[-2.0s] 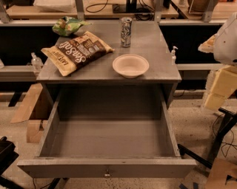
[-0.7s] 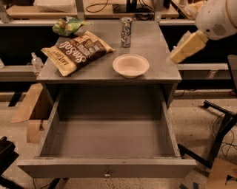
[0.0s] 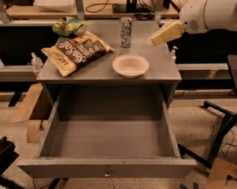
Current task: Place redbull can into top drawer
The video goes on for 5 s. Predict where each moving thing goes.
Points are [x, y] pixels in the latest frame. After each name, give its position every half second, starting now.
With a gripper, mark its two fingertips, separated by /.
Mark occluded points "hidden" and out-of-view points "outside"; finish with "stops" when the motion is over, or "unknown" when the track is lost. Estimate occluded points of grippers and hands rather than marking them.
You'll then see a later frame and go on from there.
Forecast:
slim silver Red Bull can: [126, 32] [126, 32] [126, 32] [126, 32] [126, 32] [126, 32] [126, 32] [125, 32] [124, 32] [122, 31] [120, 29]
robot gripper: [150, 42]/[178, 2] [147, 42]/[176, 3] [141, 39]/[170, 5] [134, 36]/[163, 8] [127, 32]/[156, 11] [121, 31]/[149, 14] [114, 31]/[141, 17] [114, 30]/[132, 21] [114, 29]/[122, 25] [112, 27]/[120, 23] [110, 25]/[118, 21]

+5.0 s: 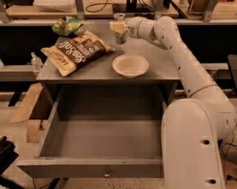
slim silver Red Bull can: [120, 29] [118, 24] [114, 22] [104, 41] [96, 60] [93, 67] [91, 70] [90, 92] [90, 103] [91, 109] [93, 114]
robot gripper: [110, 25]/[118, 21] [107, 20]/[115, 16] [102, 17]/[110, 12] [90, 38]/[98, 30] [82, 60]/[91, 48] [77, 67]/[87, 55] [77, 68]/[86, 56] [76, 91]/[85, 80] [78, 103]/[86, 92] [80, 111]/[87, 99] [81, 117]/[88, 105]

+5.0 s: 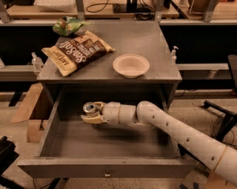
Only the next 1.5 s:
robot gripper: [81, 117]/[88, 105] [81, 117]/[88, 104] [79, 119]/[87, 102] [77, 121]/[87, 99]

